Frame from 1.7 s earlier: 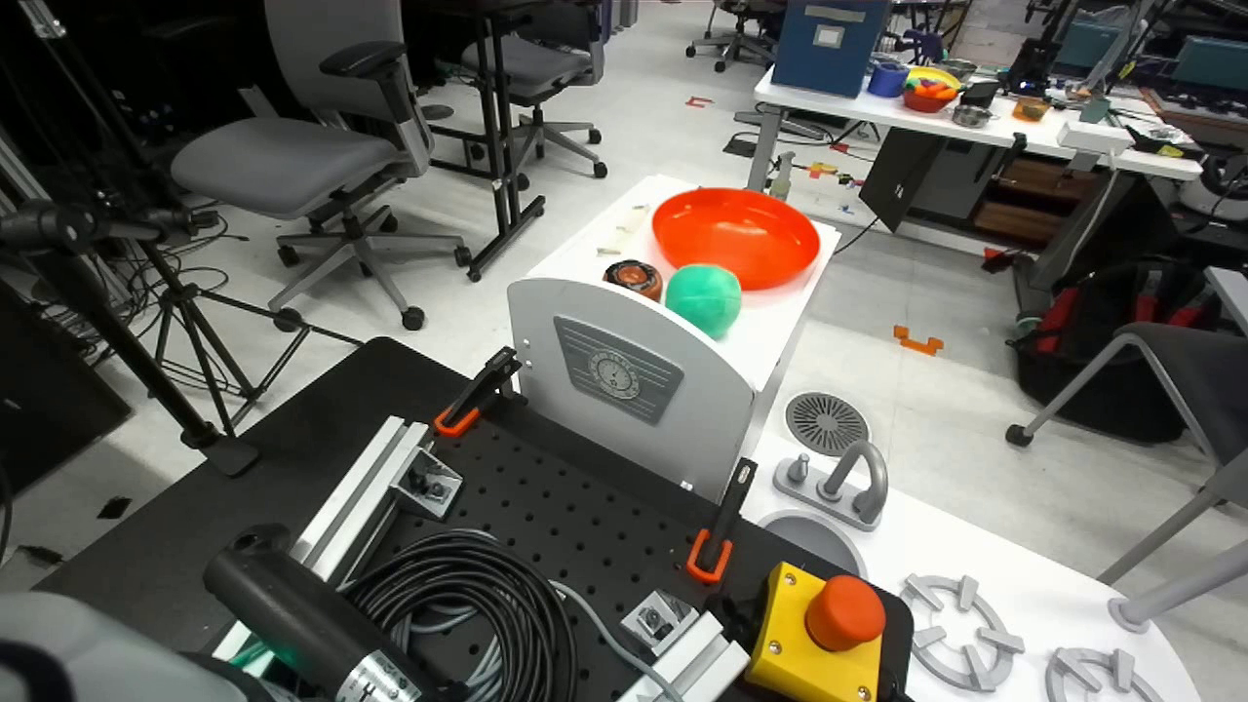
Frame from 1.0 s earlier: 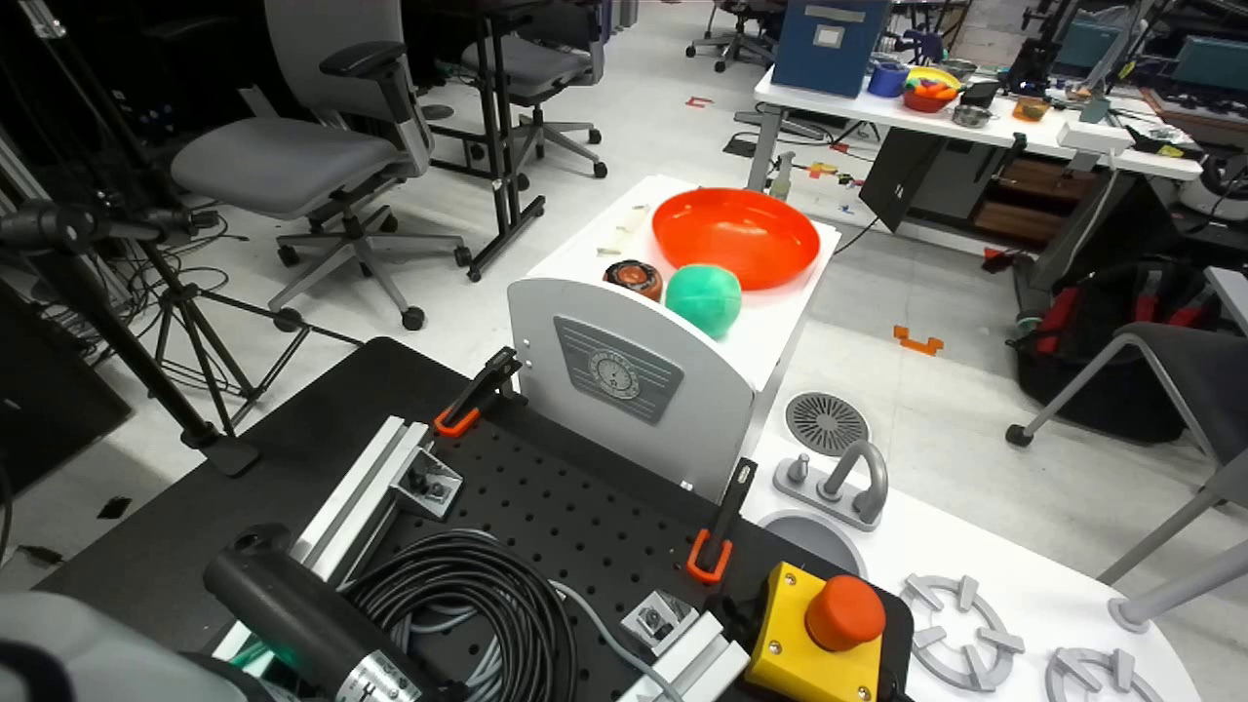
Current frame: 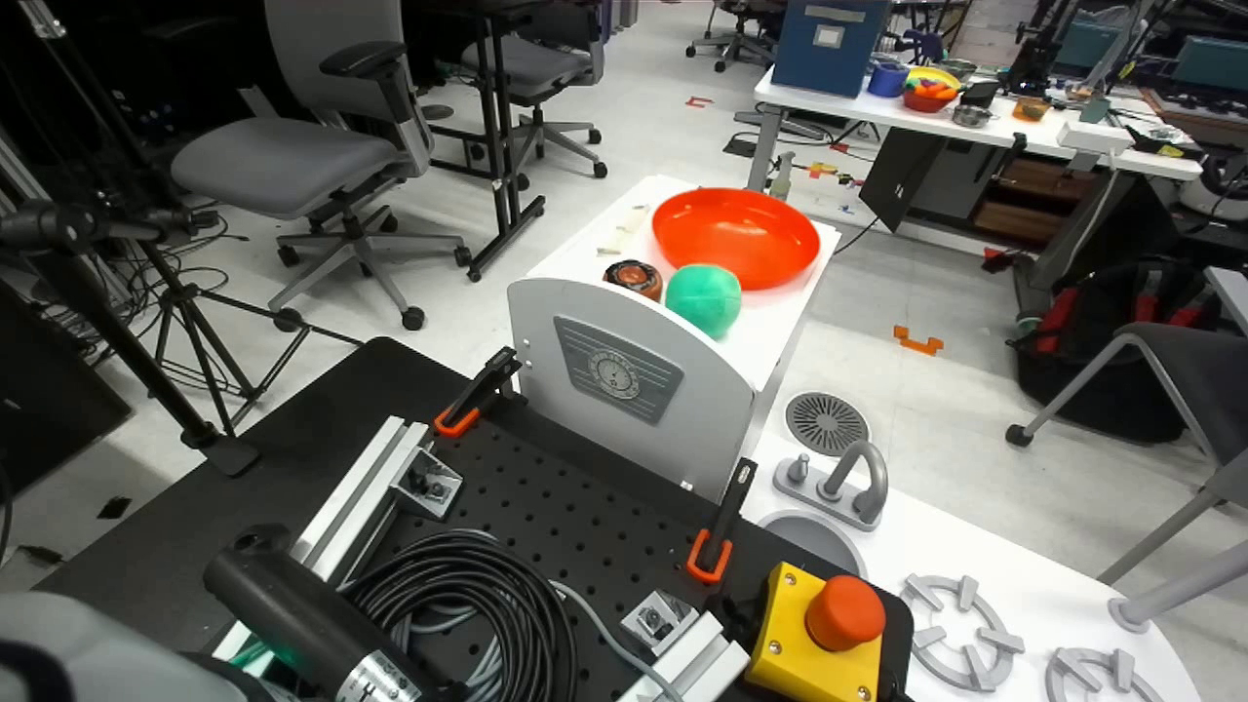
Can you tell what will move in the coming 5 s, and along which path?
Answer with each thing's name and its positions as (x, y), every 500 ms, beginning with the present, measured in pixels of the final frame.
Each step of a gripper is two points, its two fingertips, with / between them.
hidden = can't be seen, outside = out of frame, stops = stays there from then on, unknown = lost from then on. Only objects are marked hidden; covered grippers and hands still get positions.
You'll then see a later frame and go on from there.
gripper: outside outside outside outside outside outside (895, 44)/(730, 51) (802, 95)/(676, 57) (773, 115)/(665, 65) (767, 131)/(657, 85) (780, 98)/(693, 41)

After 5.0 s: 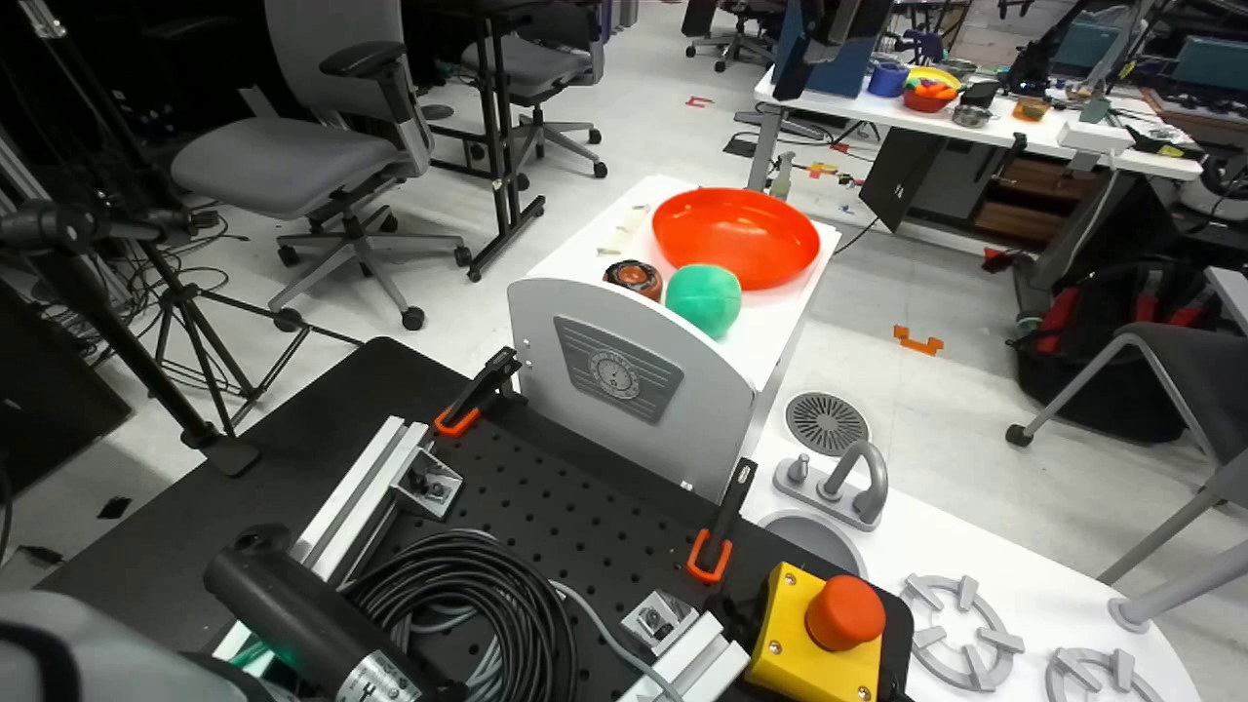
gripper: (780, 98)/(693, 41) (788, 127)/(694, 83) (768, 163)/(675, 124) (760, 166)/(669, 128) (752, 174)/(662, 135) (742, 200)/(654, 160) (722, 198)/(641, 155) (713, 198)/(629, 155) (701, 193)/(623, 146) (691, 186)/(619, 138) (687, 184)/(617, 135)

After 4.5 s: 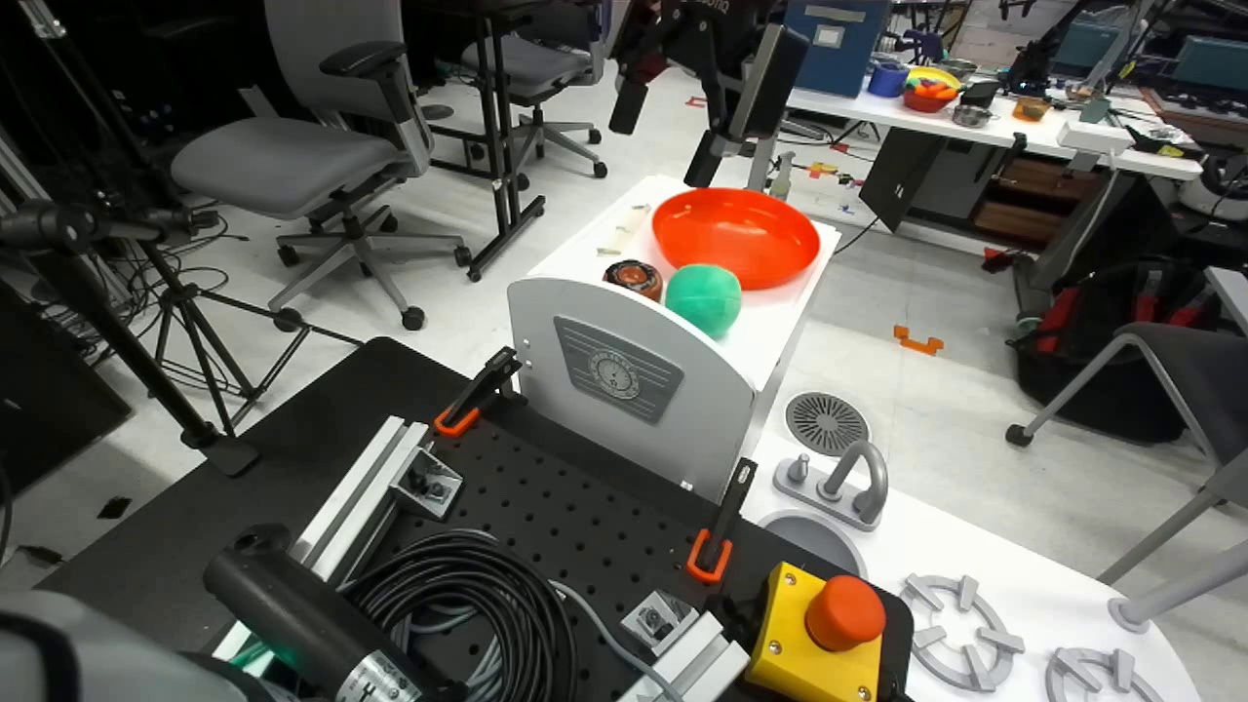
gripper: (691, 186)/(619, 137) (687, 184)/(617, 135) (686, 187)/(614, 138) (697, 194)/(611, 153) (699, 190)/(612, 150) (719, 162)/(611, 140) (729, 149)/(617, 134) (729, 138)/(610, 124) (731, 131)/(614, 117) (704, 124)/(622, 85) (706, 125)/(633, 82)

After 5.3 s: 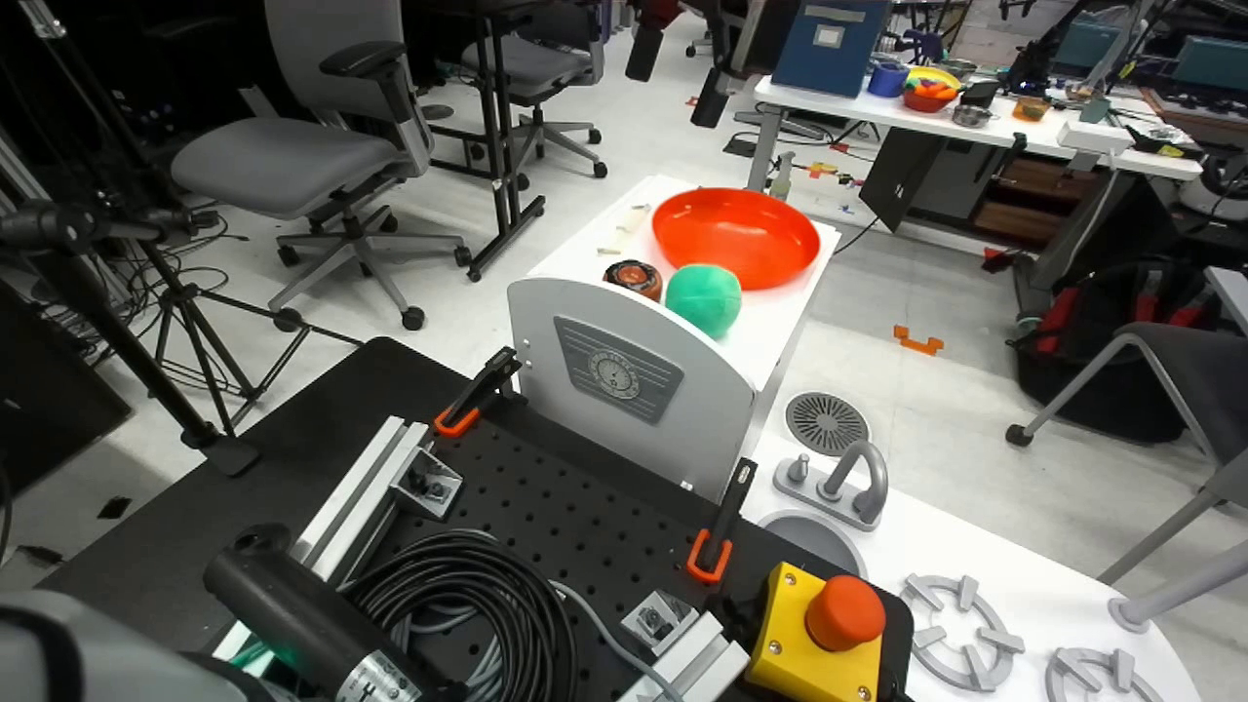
gripper: (698, 126)/(635, 84) (691, 123)/(633, 84) (749, 126)/(640, 109) (795, 110)/(667, 103) (735, 107)/(635, 79) (718, 116)/(625, 82) (700, 126)/(611, 90) (752, 157)/(650, 125) (780, 179)/(675, 143) (770, 176)/(668, 139) (767, 176)/(666, 138)

